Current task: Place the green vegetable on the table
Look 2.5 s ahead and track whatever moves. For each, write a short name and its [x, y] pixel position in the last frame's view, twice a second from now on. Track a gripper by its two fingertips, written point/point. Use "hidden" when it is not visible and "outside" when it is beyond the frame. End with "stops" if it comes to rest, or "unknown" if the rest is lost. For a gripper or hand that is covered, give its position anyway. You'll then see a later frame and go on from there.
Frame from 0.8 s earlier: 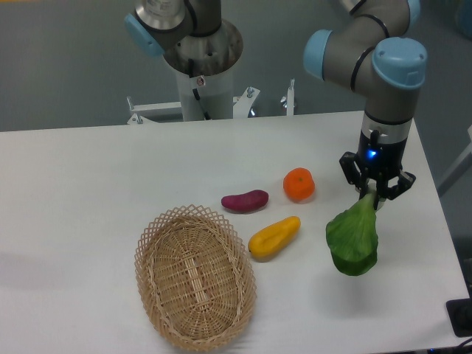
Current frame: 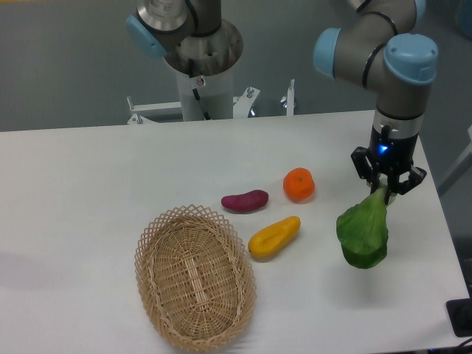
green bok choy: [364, 229] [355, 237] [332, 253] [329, 258] [331, 258] [333, 258]
gripper: [389, 198]/[376, 193] [383, 210]/[372, 204] [354, 230]/[343, 223] [368, 236]/[334, 216] [407, 229]/[365, 212] [448, 173]/[402, 155]

